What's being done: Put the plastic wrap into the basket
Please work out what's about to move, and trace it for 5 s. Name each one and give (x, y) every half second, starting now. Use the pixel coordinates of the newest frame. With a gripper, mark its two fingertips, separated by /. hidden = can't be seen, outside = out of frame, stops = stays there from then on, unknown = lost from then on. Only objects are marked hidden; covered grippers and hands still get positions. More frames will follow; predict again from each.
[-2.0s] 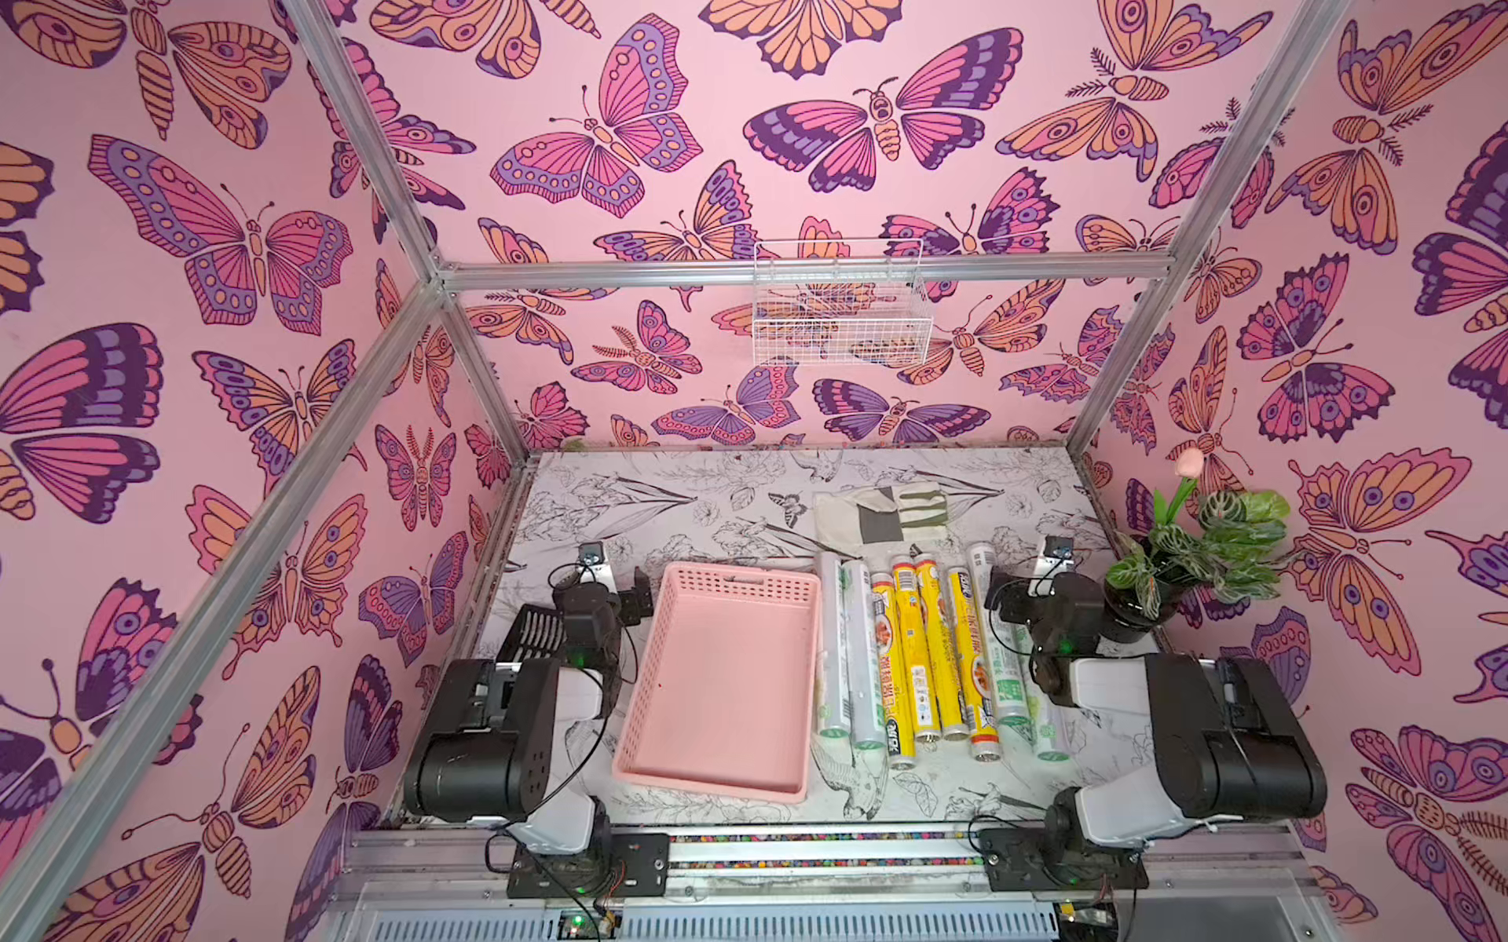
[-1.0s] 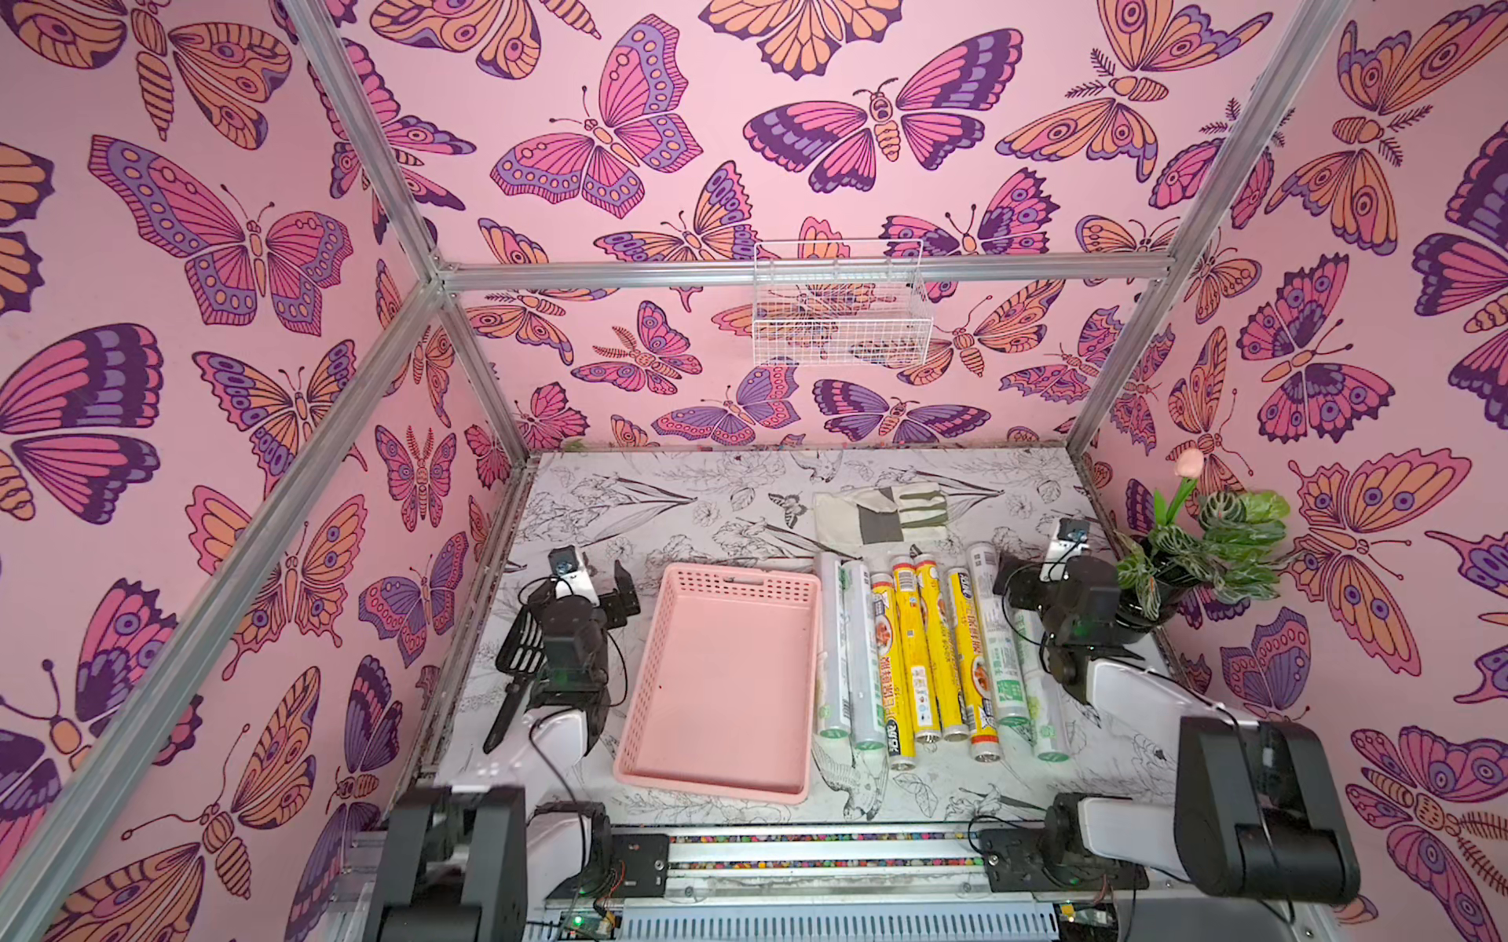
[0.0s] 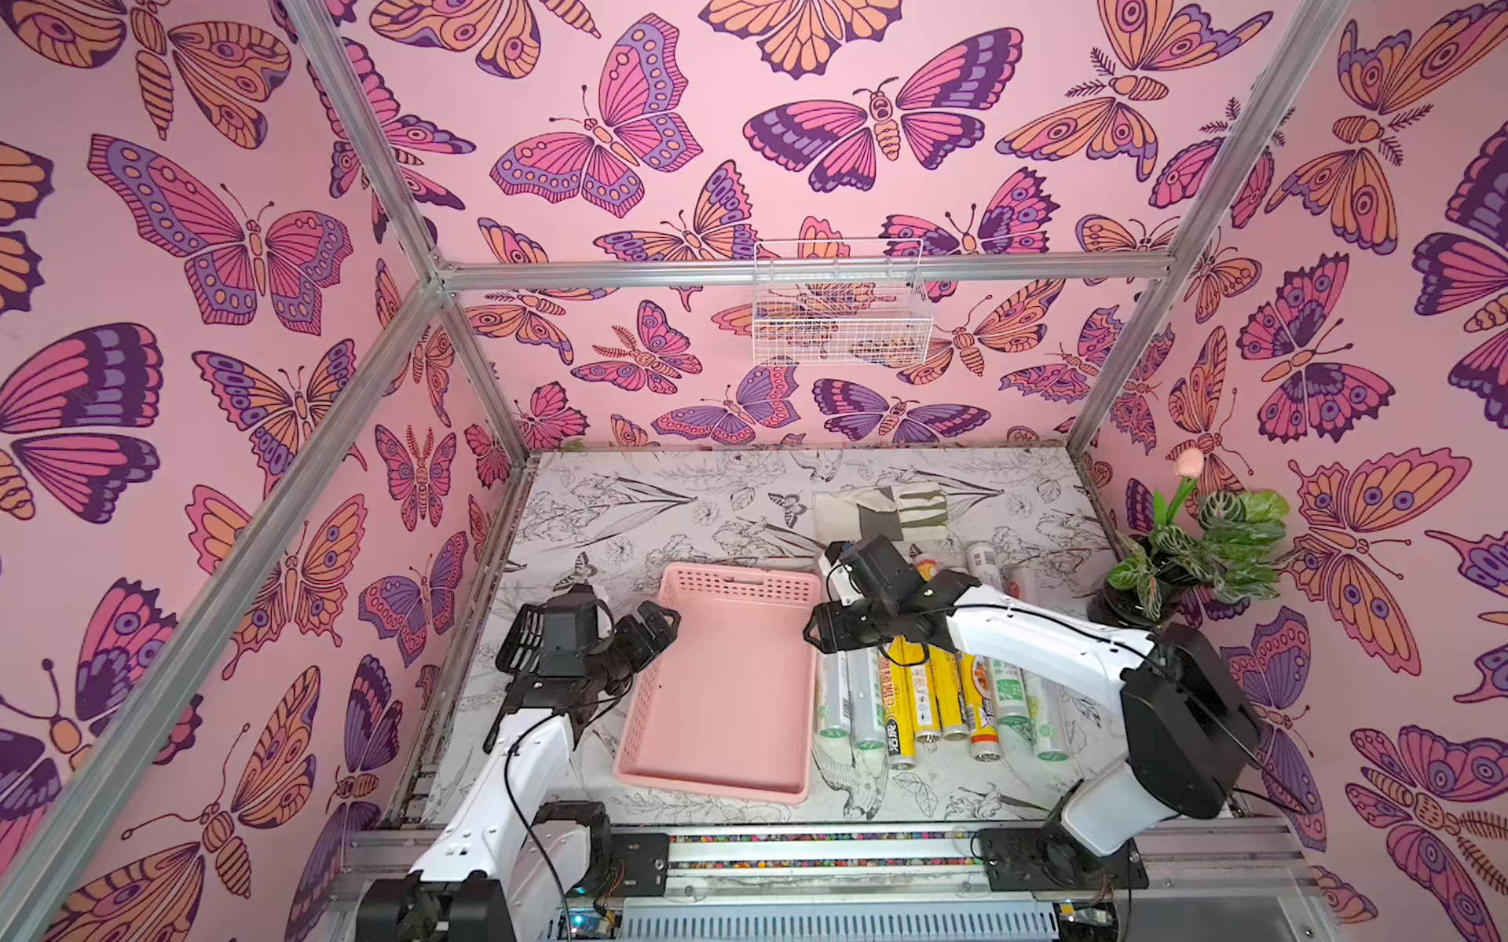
white and green plastic wrap roll: (832, 645) (832, 645) (832, 645) (832, 645) (832, 645) (830, 645) (829, 645) (826, 645) (826, 636) (828, 612) (763, 606)
left gripper: (646, 603)/(679, 619) (650, 591)/(685, 612) (645, 576)/(678, 598) (740, 566)/(765, 590) (773, 584)/(792, 612) (775, 584)/(794, 612) (772, 584)/(791, 612) (771, 582)/(790, 610) (765, 581)/(785, 608) (741, 577)/(763, 600) (661, 577)/(682, 594)
right gripper: (806, 636)/(822, 608) (781, 603)/(793, 574) (812, 584)/(815, 551) (835, 620)/(842, 587) (810, 627)/(823, 600) (807, 632)/(836, 624) (805, 635)/(839, 630) (802, 641)/(839, 636) (806, 637)/(839, 632) (811, 616)/(841, 611) (742, 598)/(773, 596)

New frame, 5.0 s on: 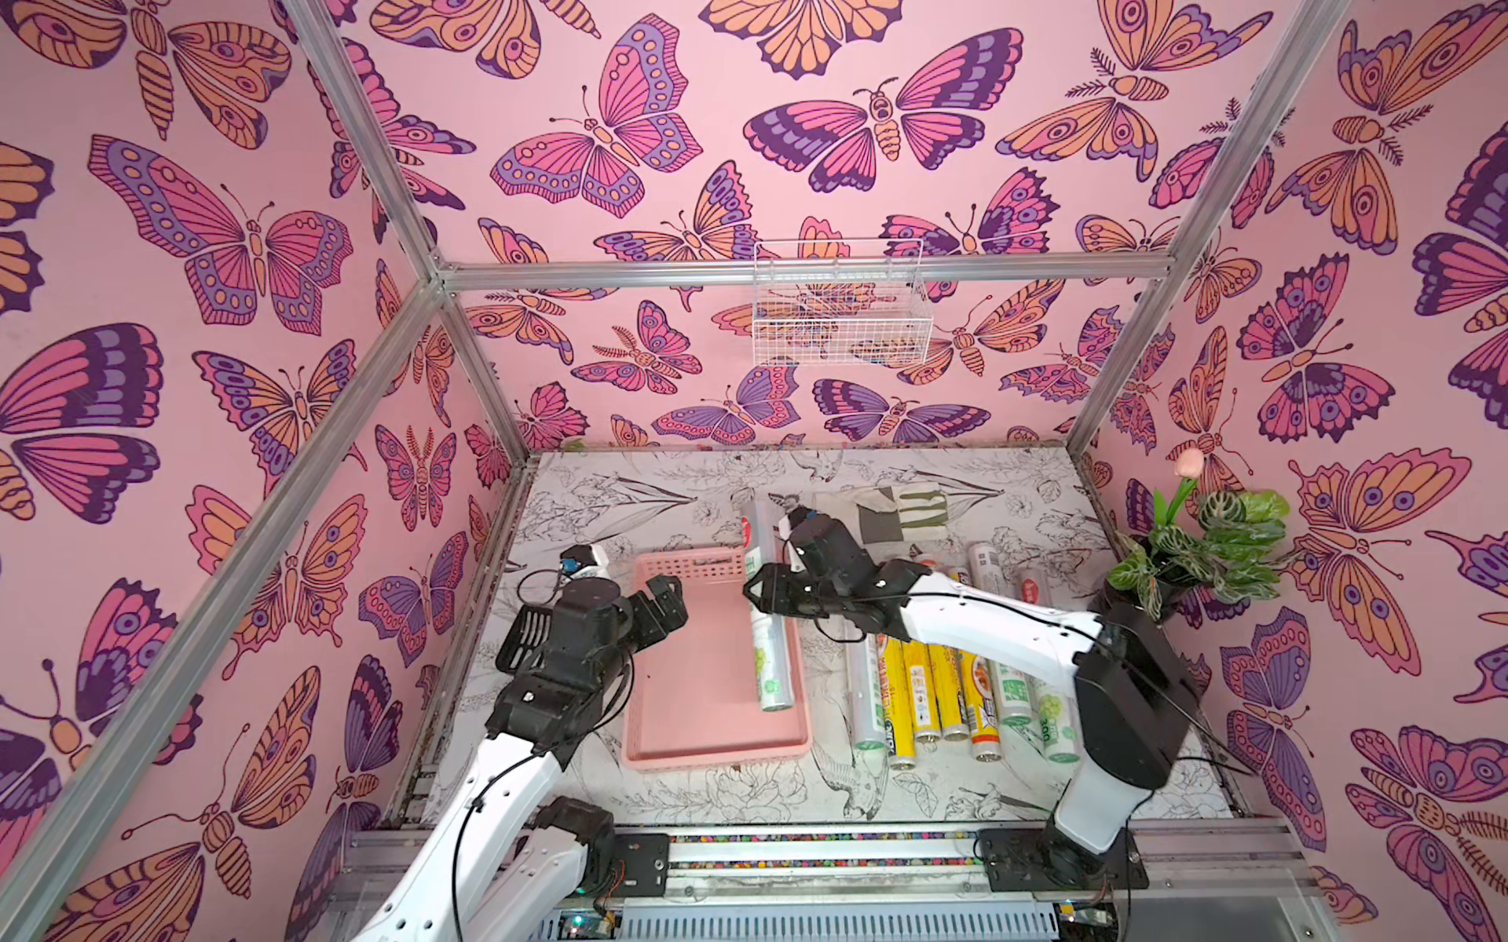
white and green plastic wrap roll: (768, 603) (693, 643) (676, 652) stops
left gripper: (662, 575)/(683, 591) (641, 608)/(667, 631) (624, 624)/(653, 657) (636, 628)/(661, 659) (647, 620)/(671, 651) (650, 617)/(674, 645) (669, 601)/(696, 623) (770, 582)/(792, 611) (815, 586)/(831, 617) stops
right gripper: (747, 596)/(778, 593) (672, 636)/(702, 631) (660, 648)/(688, 643) (658, 655)/(686, 651) (656, 648)/(686, 645) (657, 643)/(690, 638) (717, 623)/(737, 608) (850, 608)/(867, 589) (848, 643)/(878, 637) (842, 649)/(876, 644) (837, 650)/(873, 646)

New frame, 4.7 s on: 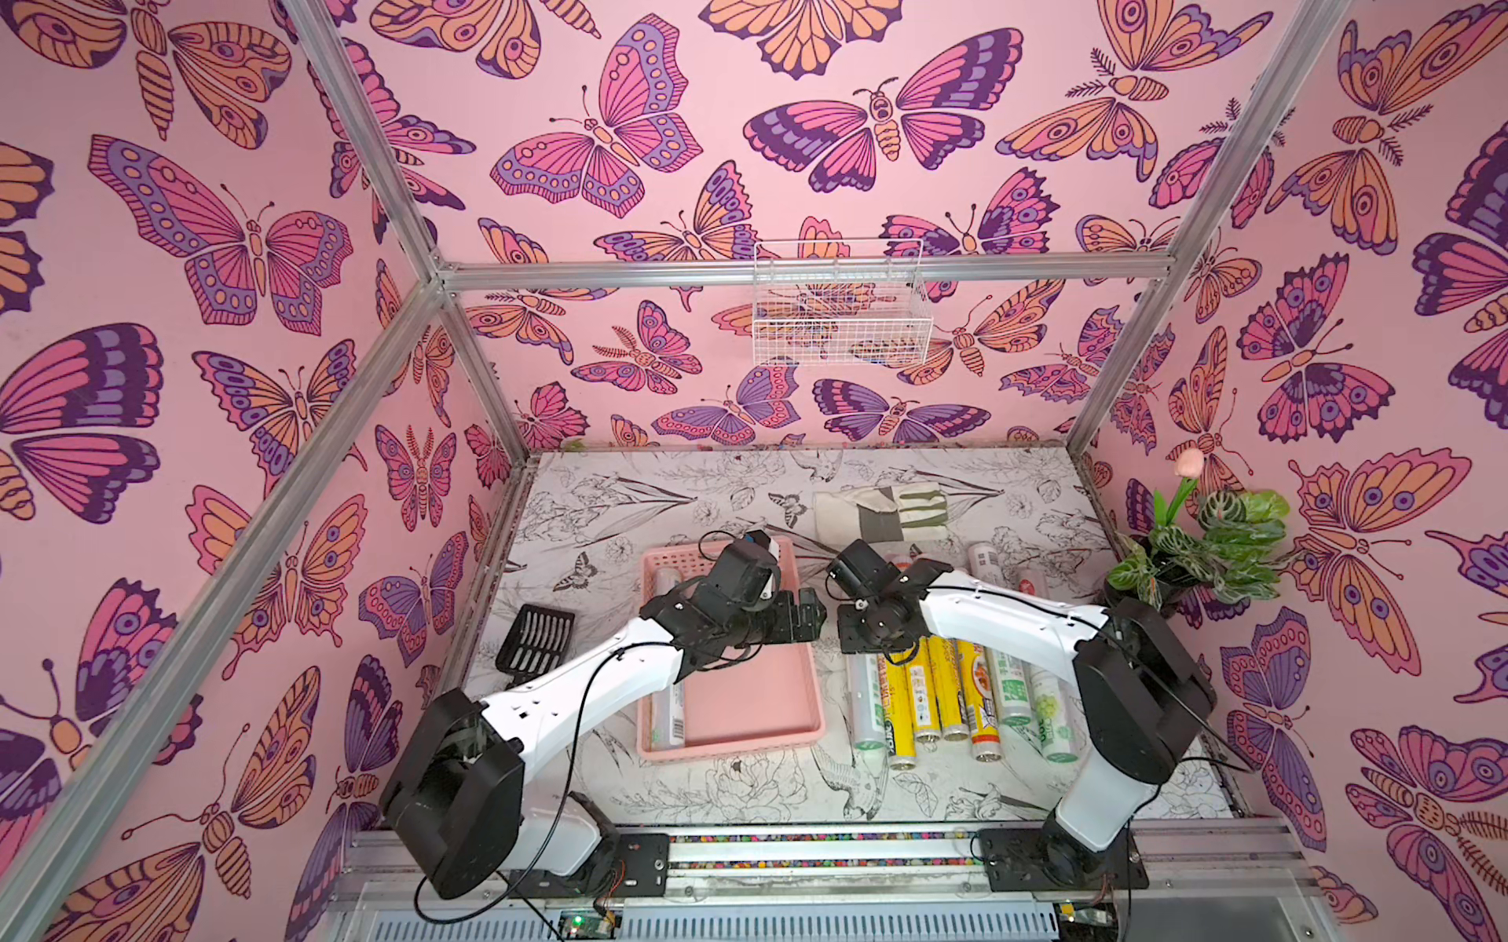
pale green plastic wrap roll: (860, 652) (858, 652) (856, 652) (855, 652) (856, 650) (862, 624) (806, 621) (757, 622) (735, 633) (714, 645) (706, 651)
left gripper: (811, 589)/(827, 619) (807, 589)/(823, 619) (798, 589)/(814, 617) (789, 589)/(806, 615) (789, 589)/(806, 615) (789, 589)/(806, 615) (736, 594)/(756, 608) (691, 600)/(714, 605) (680, 609)/(703, 617) (669, 618)/(693, 629) (667, 619)/(690, 631)
right gripper: (839, 650)/(874, 645) (835, 650)/(872, 647) (831, 651)/(869, 648) (827, 654)/(867, 650) (831, 658)/(870, 653) (844, 633)/(877, 629) (786, 622)/(819, 620) (736, 615)/(769, 615) (716, 629)/(748, 626) (697, 643)/(728, 638) (691, 645)/(723, 641)

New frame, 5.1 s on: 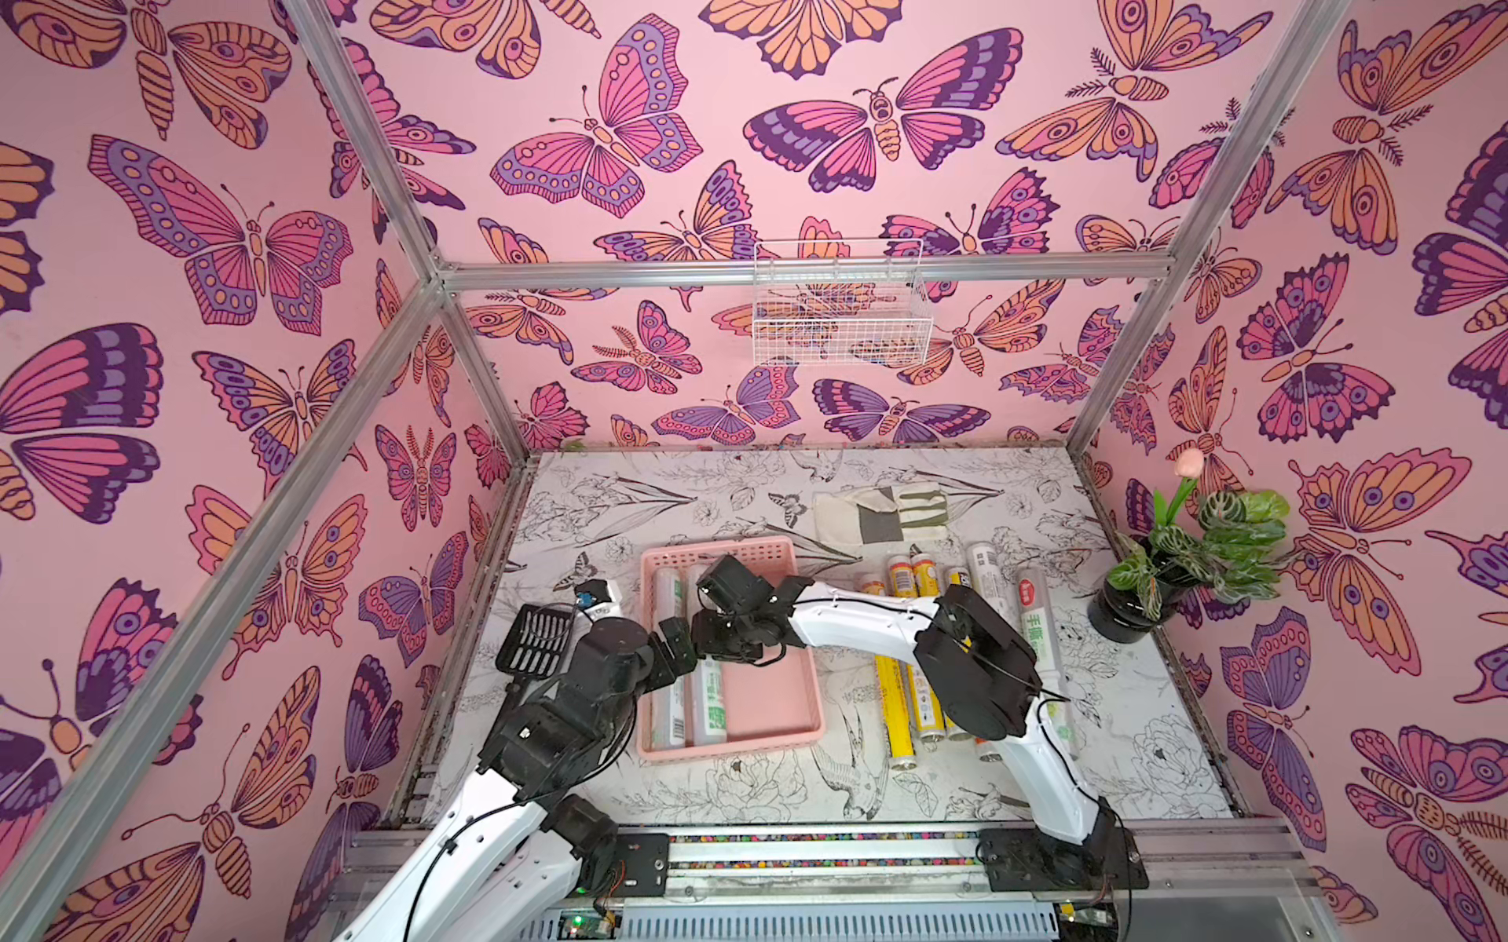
plastic wrap roll with green and red label: (1041, 666) (1041, 666) (1041, 666) (1041, 666) (1041, 666) (1041, 666) (1041, 666) (1041, 666) (1039, 657) (1037, 654) (1029, 633)
left gripper: (667, 619)/(690, 631) (672, 619)/(695, 631) (729, 596)/(753, 612) (790, 578)/(813, 598) (864, 583)/(882, 609) (927, 586)/(941, 617) (944, 585)/(958, 617) (960, 584)/(974, 617) (973, 593)/(992, 629) (970, 592)/(987, 627) (952, 582)/(967, 613)
right gripper: (690, 645)/(723, 641) (688, 641)/(721, 633) (797, 625)/(819, 606) (896, 614)/(912, 589) (958, 625)/(981, 612) (1009, 634)/(1039, 633) (1012, 639)/(1047, 642) (1015, 644)/(1056, 651) (1011, 643)/(1055, 652) (1013, 643)/(1054, 651) (1006, 626)/(1044, 632)

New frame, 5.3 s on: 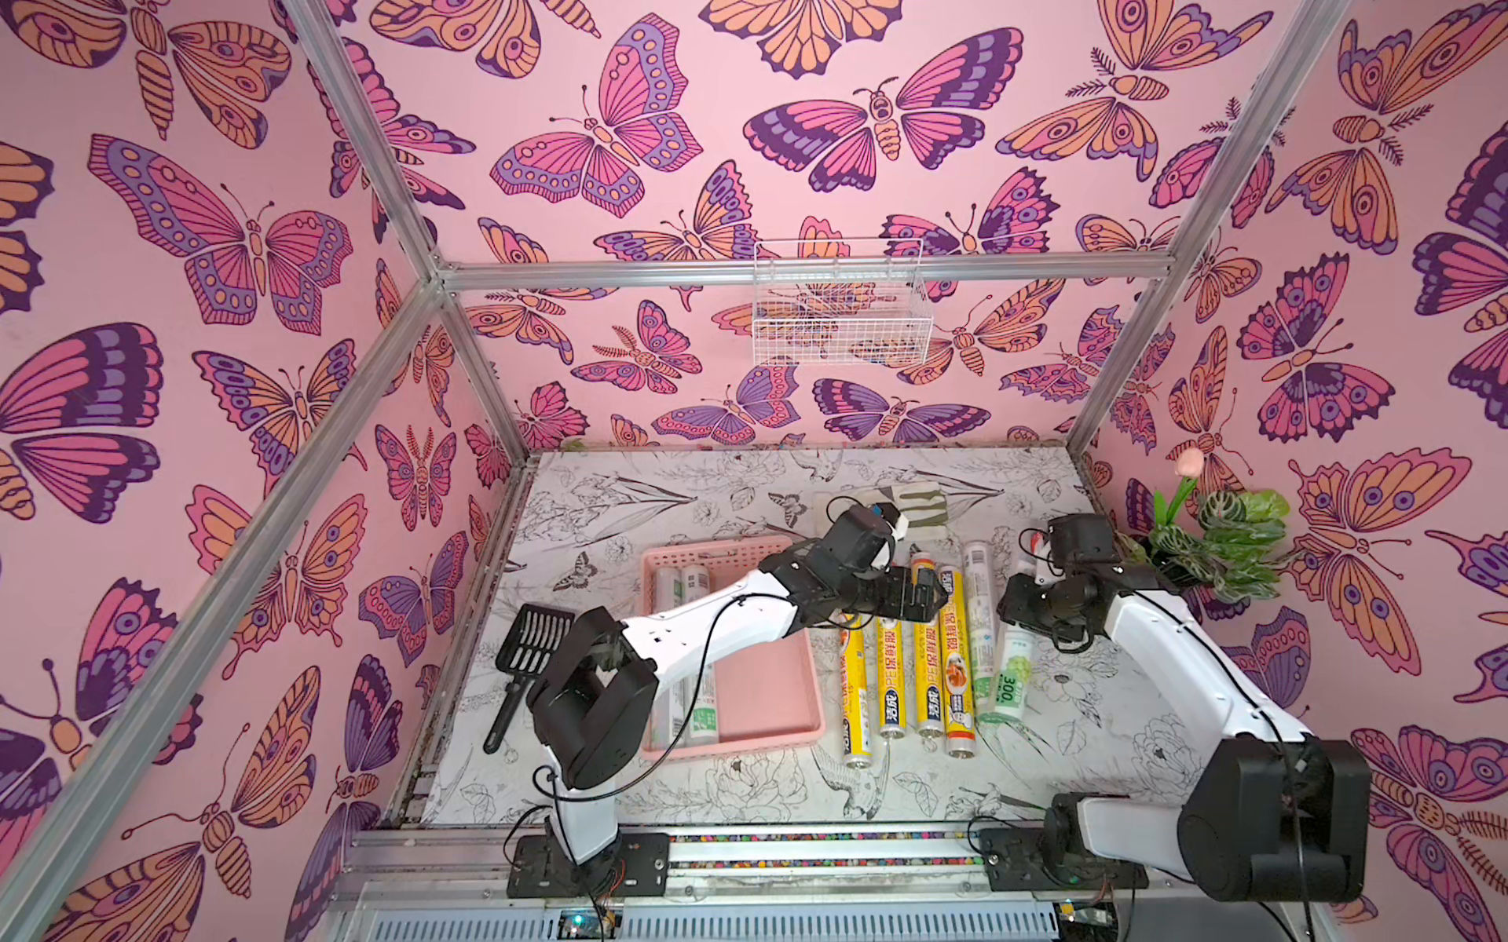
plastic wrap roll with green and red label: (1020, 615) (953, 598) (856, 594) (785, 607) (758, 632) (745, 642) (742, 645) (739, 646) stops
left gripper: (935, 572)/(950, 601) (876, 568)/(890, 593) (799, 572)/(816, 586) (734, 585)/(756, 587) (713, 598)/(737, 601) (701, 602)/(724, 607) (693, 601)/(716, 605) (695, 600)/(719, 605) (701, 598)/(725, 603) (706, 594)/(730, 599) (793, 587)/(813, 601)
right gripper: (999, 610)/(1034, 615) (933, 593)/(967, 595) (837, 590)/(870, 590) (766, 600)/(799, 597) (739, 620)/(772, 618) (727, 631)/(760, 631) (723, 636)/(756, 636) (722, 635)/(756, 636) (719, 634)/(756, 636) (728, 628)/(756, 625) (827, 627)/(851, 619)

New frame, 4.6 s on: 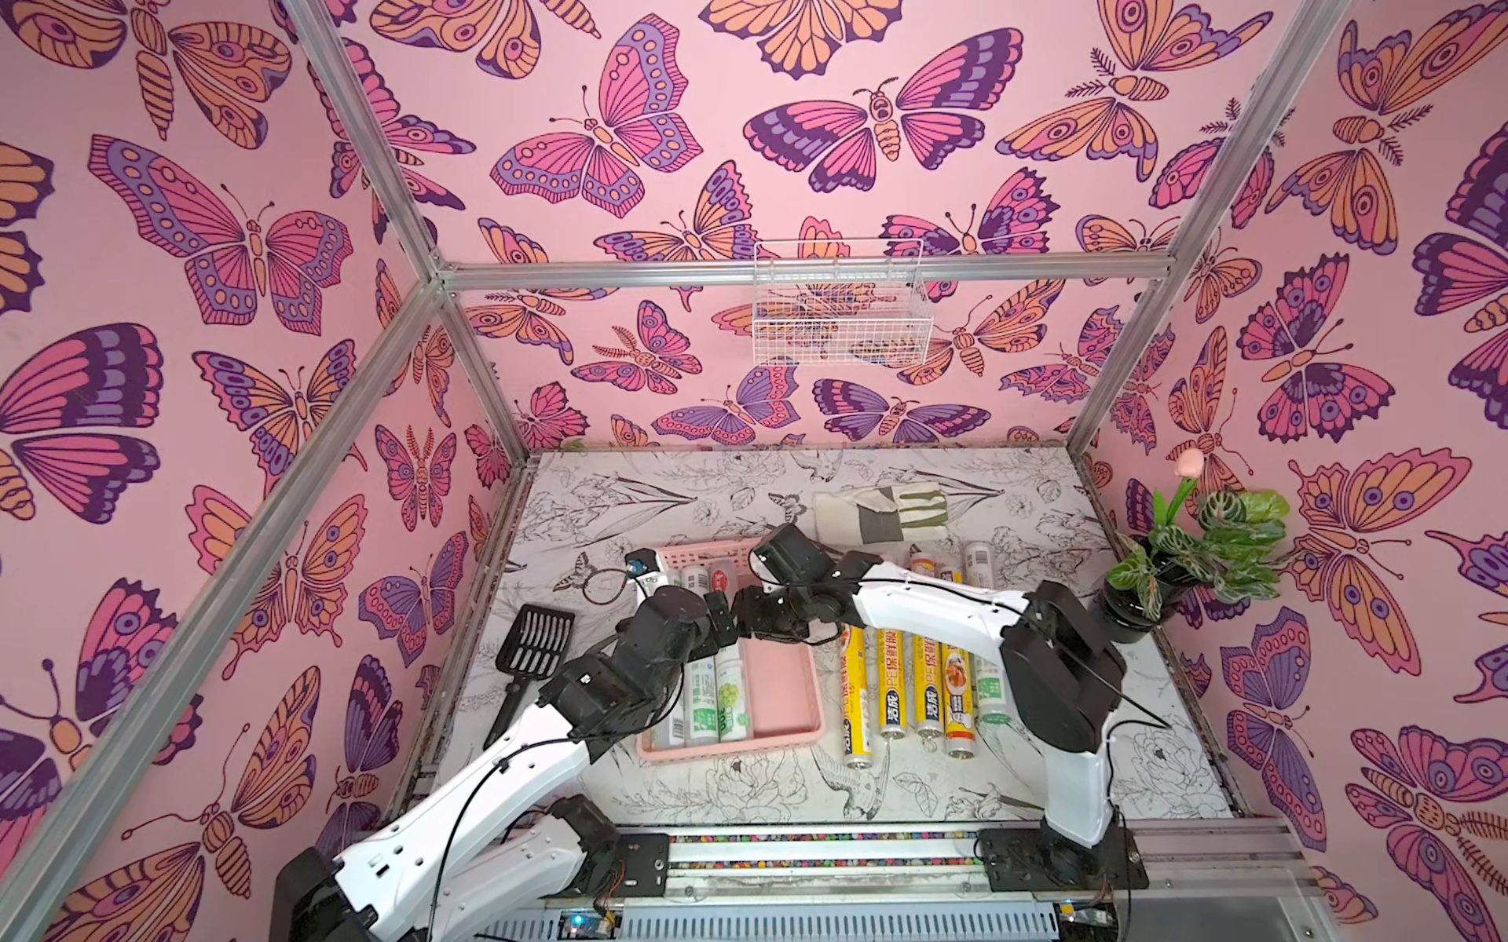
white plastic wrap roll with green print: (985, 631) (985, 631) (985, 631) (985, 631) (985, 631) (985, 631) (989, 633) (988, 613) (955, 594) (847, 600) (787, 616)
left gripper: (707, 593)/(730, 598) (814, 586)/(833, 601) (921, 578)/(936, 605) (962, 588)/(976, 619) (960, 591)/(974, 625) (951, 586)/(965, 622) (950, 586)/(964, 622) (934, 578)/(948, 609) (890, 571)/(906, 594) (792, 575)/(812, 585) (738, 585)/(762, 588)
right gripper: (730, 626)/(756, 622) (851, 628)/(874, 618) (971, 629)/(993, 615) (982, 623)/(1011, 624) (970, 609)/(1008, 619) (967, 614)/(1007, 621) (970, 617)/(1006, 622) (970, 597)/(1004, 602) (936, 581)/(969, 584) (826, 587)/(861, 587) (767, 601)/(801, 600)

